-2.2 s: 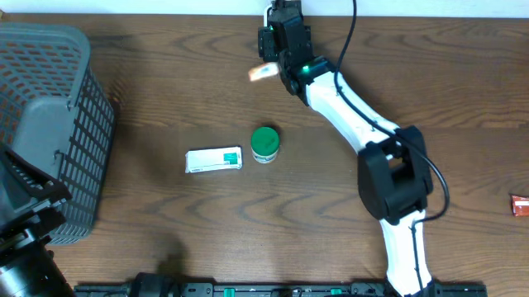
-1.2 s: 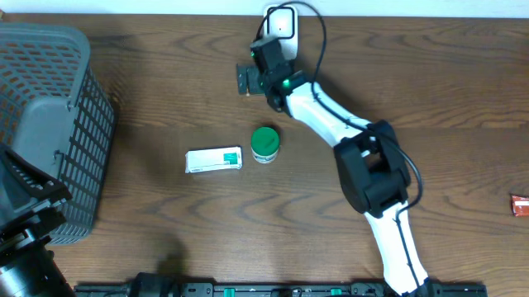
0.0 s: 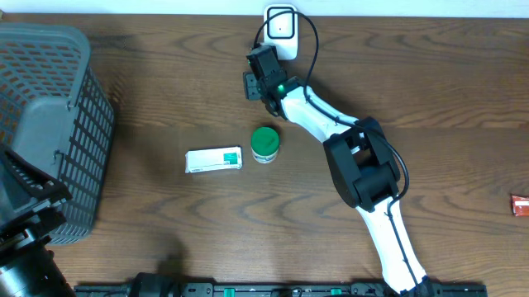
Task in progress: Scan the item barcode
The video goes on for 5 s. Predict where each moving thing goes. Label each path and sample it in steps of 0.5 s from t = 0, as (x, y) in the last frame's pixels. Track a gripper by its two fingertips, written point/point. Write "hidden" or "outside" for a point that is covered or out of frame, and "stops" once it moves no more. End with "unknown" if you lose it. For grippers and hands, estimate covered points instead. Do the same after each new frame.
small orange packet: hidden hidden hidden (313, 127) (313, 124) (314, 120) (313, 120) (313, 122) (315, 124) (308, 68) hidden
right gripper: (250, 91)/(274, 87) (255, 84)/(276, 78) (269, 113)/(303, 108) (283, 143)/(330, 139) (295, 121)/(336, 133) (294, 108)/(332, 126) (297, 106)/(328, 130) (303, 109)/(326, 130) (307, 112)/(324, 128) (299, 60)/(321, 71) (274, 30)/(296, 33)

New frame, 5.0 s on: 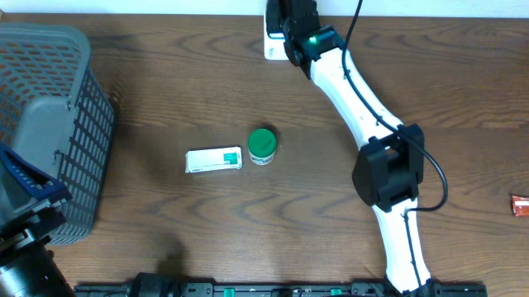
small orange packet: hidden hidden hidden hidden (450, 92) hidden (516, 171) stops
right gripper: (274, 30)/(296, 33) (274, 32)/(295, 33) (273, 34)/(295, 33) (326, 51)/(349, 53) (443, 92)/(470, 105) (463, 121)/(503, 140) (370, 98)/(414, 126) (274, 114)/(306, 149) (247, 115)/(268, 156) (249, 120)/(266, 157) (248, 127)/(263, 162)

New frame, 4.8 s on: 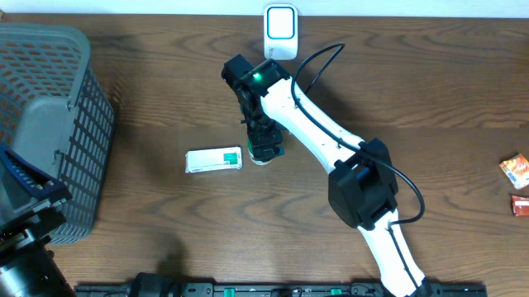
white jar with green lid: (262, 146) hidden hidden hidden (268, 134) (273, 133) (274, 133) (274, 133) (275, 134) (277, 136) (280, 138)
right gripper: (248, 125)/(263, 160) (248, 128)/(262, 164) (246, 132)/(268, 159) (244, 135)/(275, 153) (238, 141)/(285, 146) (250, 130)/(299, 141) (250, 130)/(296, 144) (250, 133)/(290, 147) (255, 135)/(288, 146) (259, 138)/(293, 146) (263, 141)/(297, 146)

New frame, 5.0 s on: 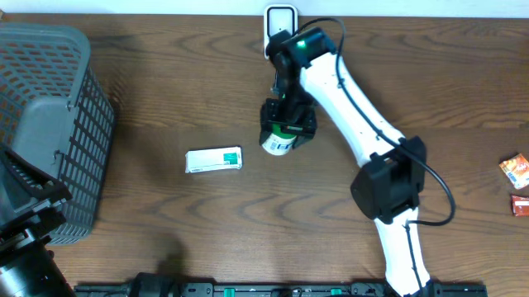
white jar with green lid: (280, 138) (273, 141) (268, 144) hidden hidden hidden hidden hidden hidden hidden hidden
right gripper: (263, 141)/(297, 146) (255, 144)/(288, 148) (250, 148)/(282, 151) (255, 124)/(286, 127) (265, 82)/(295, 84) (272, 47)/(300, 49) (271, 33)/(299, 34) (271, 32)/(301, 31) (270, 37)/(302, 33) (267, 40)/(300, 35) (320, 62)/(350, 64)

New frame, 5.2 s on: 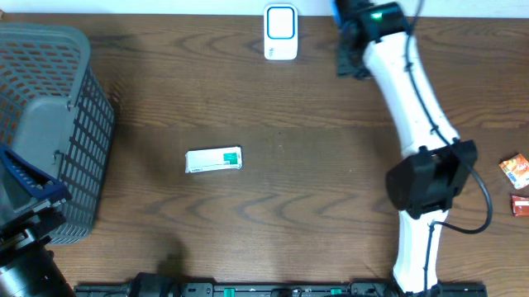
white jar with green lid: hidden (466, 102) (481, 146) stops
right gripper: (341, 71)/(369, 76) (444, 96)/(478, 110) (461, 133)/(503, 154) (417, 74)/(464, 108) (269, 98)/(294, 133) (226, 134)/(244, 162) (223, 144)/(235, 172) (217, 144)/(226, 171) (217, 147)/(225, 176) (214, 148)/(220, 177) (217, 152)/(222, 178)

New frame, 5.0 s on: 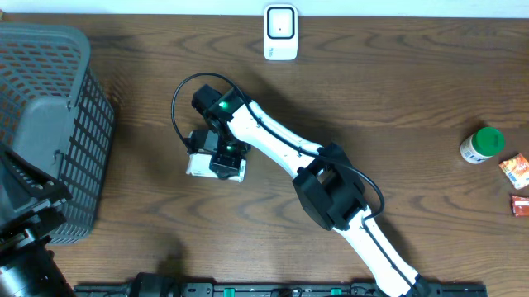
white and green box: (217, 167) (217, 167) (217, 168) (218, 169) (224, 176) (217, 187) (231, 142) (247, 102) (264, 61) (277, 26) (279, 12)
right gripper: (217, 152)/(222, 178) (212, 153)/(213, 179) (219, 156)/(224, 182) (221, 157)/(226, 179) (226, 164)/(231, 187) (226, 175)/(229, 200) (245, 136)/(241, 158) (259, 96)/(255, 119) (274, 56)/(268, 79) (287, 22)/(280, 45) (289, 13)/(281, 35)

